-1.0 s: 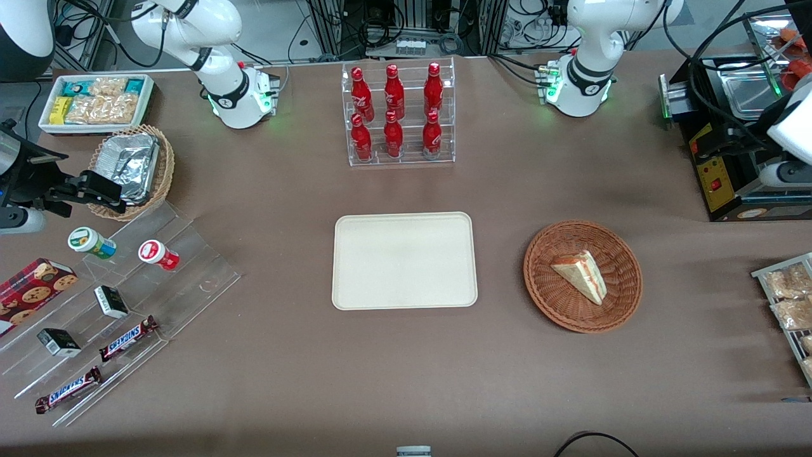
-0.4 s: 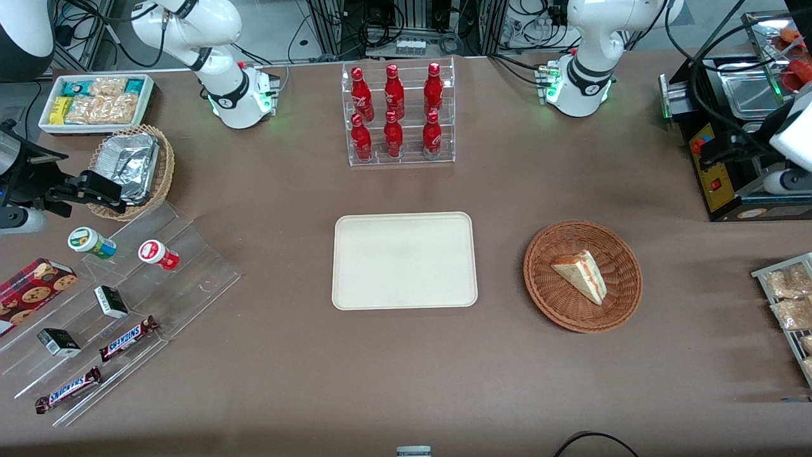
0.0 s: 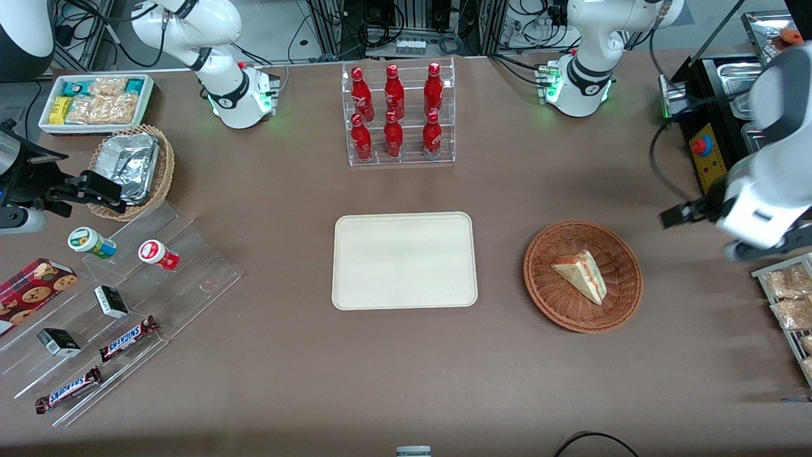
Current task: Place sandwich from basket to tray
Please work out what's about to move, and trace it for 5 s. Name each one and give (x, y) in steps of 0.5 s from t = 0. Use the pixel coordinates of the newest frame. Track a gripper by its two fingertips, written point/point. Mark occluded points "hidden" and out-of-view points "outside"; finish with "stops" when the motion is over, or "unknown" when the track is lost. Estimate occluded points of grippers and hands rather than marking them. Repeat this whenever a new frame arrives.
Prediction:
triangular sandwich: (581, 275) (581, 275) (581, 275) (581, 275) (581, 275) (575, 270) (564, 260) (550, 251) (490, 250) (429, 249) (417, 250)
gripper: (668, 221)/(715, 209) (627, 257)/(661, 233) (594, 270)/(621, 244) (587, 278)/(611, 253) (571, 280)/(594, 257) (578, 276)/(586, 267) (595, 257)/(599, 253) (531, 226)/(537, 223) (453, 222)/(459, 220) (417, 233)/(422, 232) (411, 239)/(417, 239)

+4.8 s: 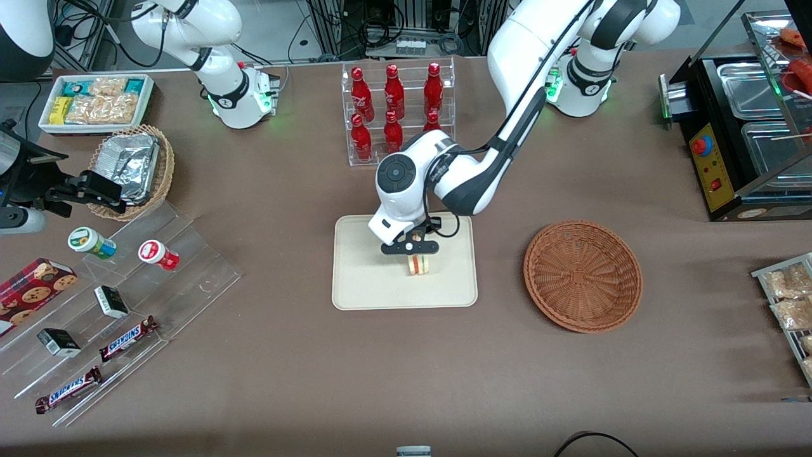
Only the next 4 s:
gripper: (414, 236)/(419, 236) (413, 240)/(418, 240) (403, 242)/(425, 242) (420, 211)/(460, 206) (542, 177)/(590, 160) (641, 165)/(690, 150) (654, 181)/(704, 166) (681, 195)/(729, 180) (697, 175)/(749, 166)

